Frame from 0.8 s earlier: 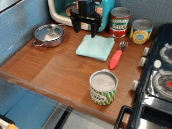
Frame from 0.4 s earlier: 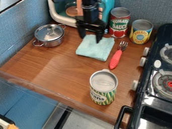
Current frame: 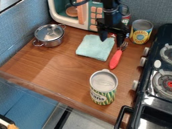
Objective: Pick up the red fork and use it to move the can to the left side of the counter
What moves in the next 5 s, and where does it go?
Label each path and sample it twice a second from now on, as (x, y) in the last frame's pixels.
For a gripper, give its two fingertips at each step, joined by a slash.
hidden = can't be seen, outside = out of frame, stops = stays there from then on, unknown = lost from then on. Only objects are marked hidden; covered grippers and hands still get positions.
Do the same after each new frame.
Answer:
red-handled fork: (118, 55) (118, 55) (118, 55) (121, 55) (123, 56) (124, 57) (128, 45) (127, 64) (122, 81) (114, 93) (94, 89)
green beans can: (103, 87) (103, 87) (103, 87) (103, 87) (103, 87) (103, 87) (103, 87) (103, 87) (103, 87) (103, 87) (94, 84)
black robot gripper: (103, 41)/(119, 47) (110, 49)/(126, 55) (113, 54)/(129, 60) (115, 56)/(130, 63) (118, 57)/(126, 61) (120, 57)/(128, 61) (124, 45)/(132, 49) (121, 65)/(131, 70) (116, 82)/(126, 88) (107, 95)/(118, 102) (88, 89)/(97, 95)

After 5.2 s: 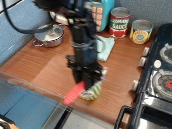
red-handled fork: (84, 85) (74, 79) (68, 74) (75, 76) (88, 82) (80, 97) (55, 90) (40, 80) (48, 77) (67, 78) (72, 79)
green beans can: (89, 83) (79, 79) (72, 77) (67, 80) (67, 80) (65, 79) (57, 73) (41, 64) (36, 62) stops
black robot gripper: (78, 85)/(88, 90) (68, 80)/(76, 85) (62, 75)/(70, 80) (69, 76)/(77, 81) (81, 83)/(90, 89) (73, 97)/(81, 103) (49, 90)/(56, 95) (34, 79)/(41, 84) (43, 76)/(50, 81) (61, 79)/(69, 83) (66, 80)/(74, 85)

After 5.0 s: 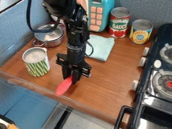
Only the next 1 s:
red-handled fork: (72, 79) (77, 76) (80, 75)
black robot gripper: (66, 80)/(74, 85) (71, 78)/(80, 82) (73, 76)/(83, 80)

